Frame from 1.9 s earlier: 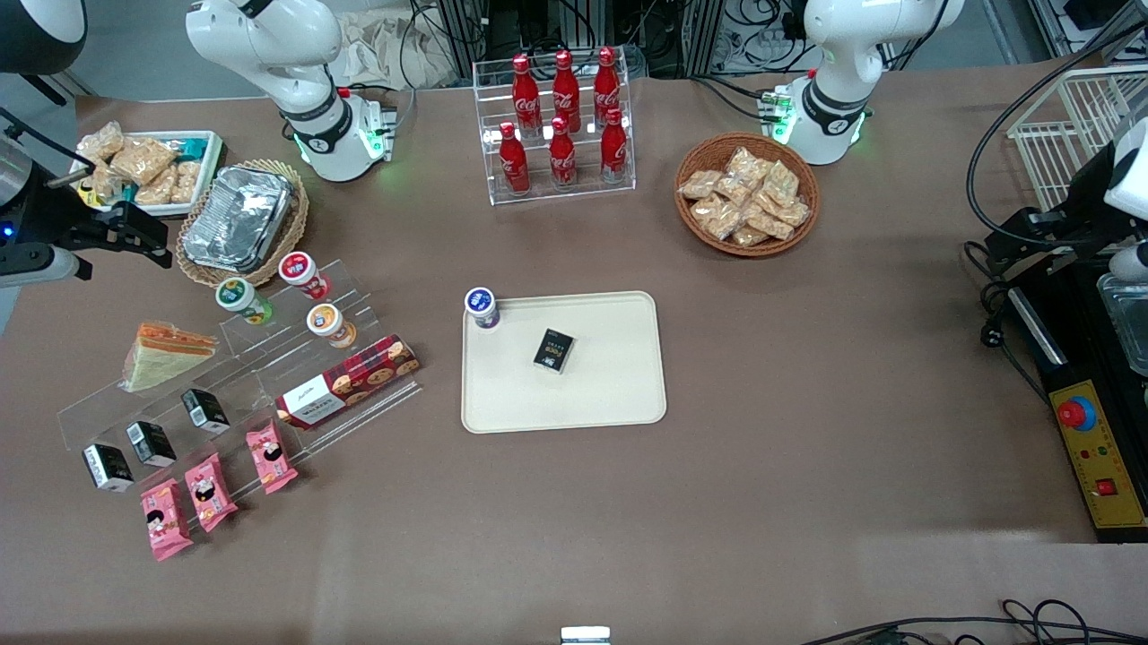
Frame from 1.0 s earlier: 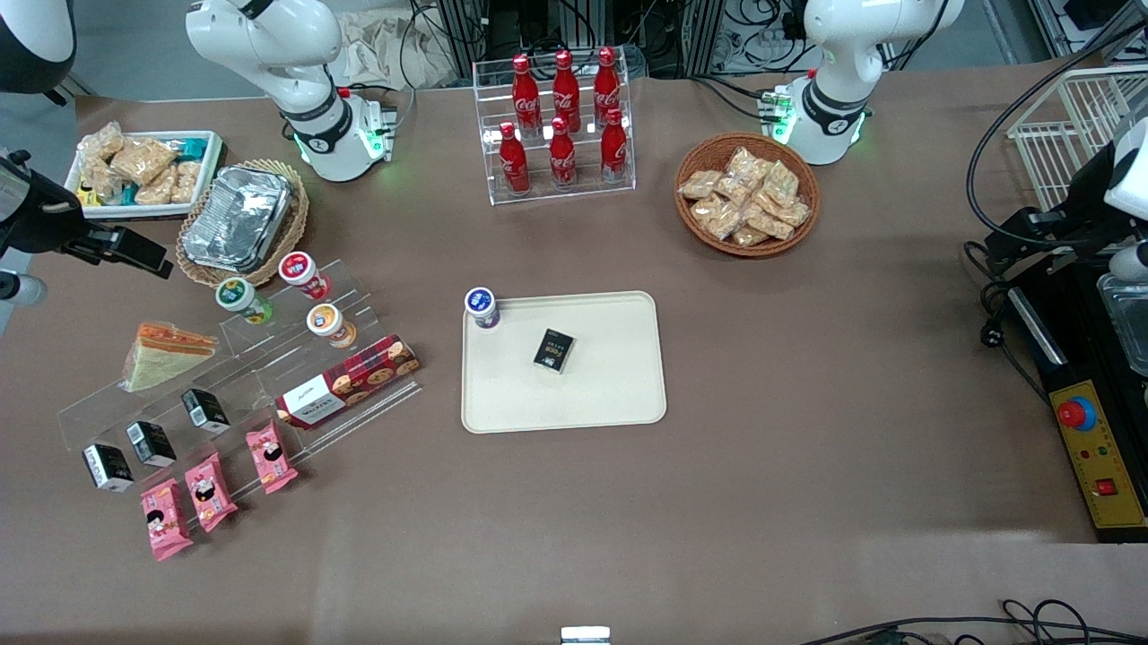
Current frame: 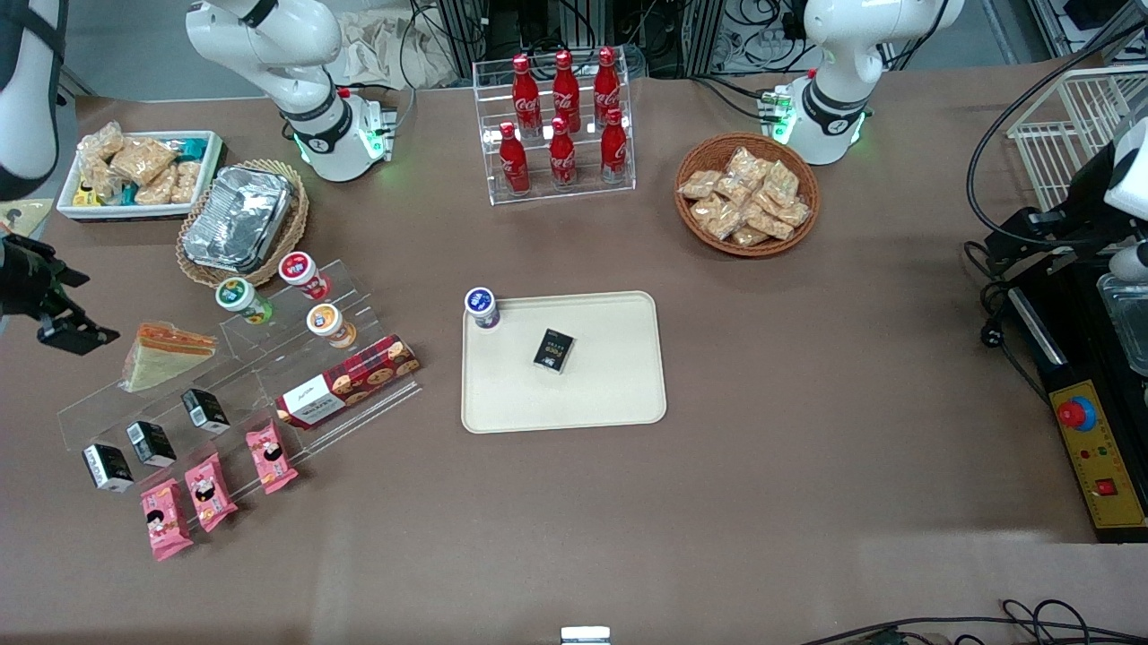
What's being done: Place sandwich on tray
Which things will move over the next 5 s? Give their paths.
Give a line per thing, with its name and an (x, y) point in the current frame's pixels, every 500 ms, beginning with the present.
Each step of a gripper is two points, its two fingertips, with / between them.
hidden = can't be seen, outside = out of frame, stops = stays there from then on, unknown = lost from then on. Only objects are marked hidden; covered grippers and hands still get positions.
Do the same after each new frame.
wrapped triangular sandwich: (165, 353) (165, 353) (165, 353) (164, 353) (161, 354) (157, 356) (152, 359) (141, 368) (141, 377) (251, 376) (412, 363)
black robot gripper: (118, 335)/(90, 279) (125, 349)/(107, 295) (131, 364)/(125, 311) (137, 374)/(138, 324) (138, 374)/(137, 328) (139, 373)/(137, 332) (139, 374)/(137, 338) (137, 380)/(139, 353) (145, 382)/(151, 362) (256, 356)/(260, 334) (408, 341)/(422, 325)

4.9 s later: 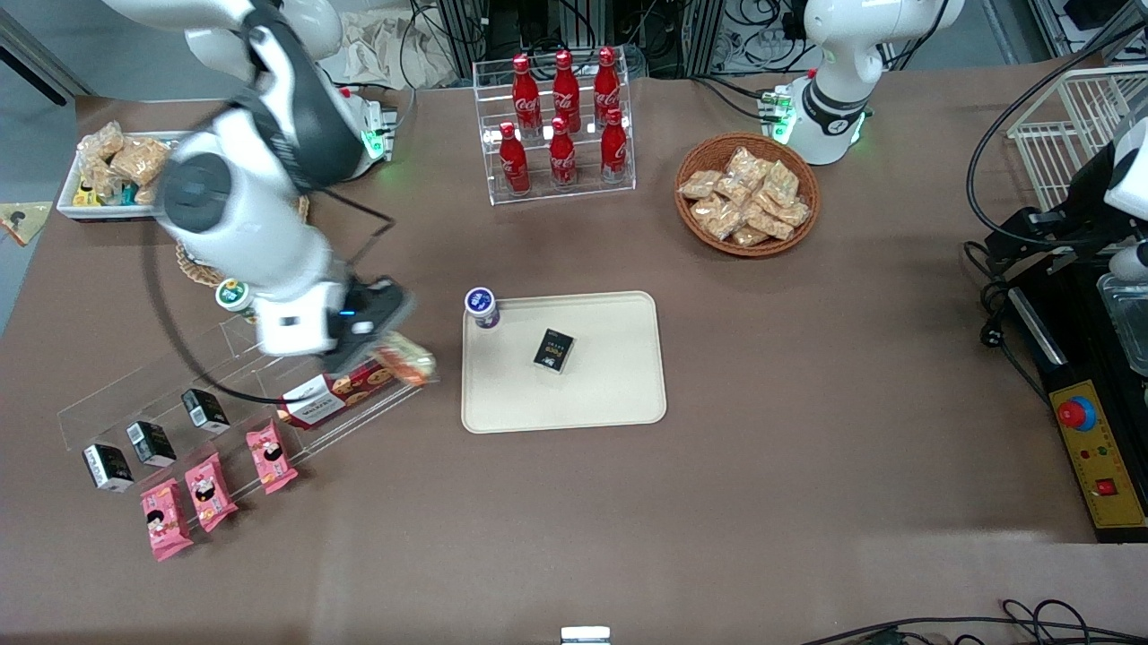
wrapped triangular sandwich: (398, 360) (503, 384) (554, 399) stops
black robot gripper: (395, 335)/(409, 319) (501, 382)/(511, 363) (544, 409)/(553, 389) (543, 424)/(552, 401) (540, 435)/(551, 404) (539, 439)/(552, 401) (542, 432)/(554, 397) (543, 429)/(554, 396) (543, 431)/(554, 396) (461, 432)/(479, 392) (367, 371)/(372, 337)

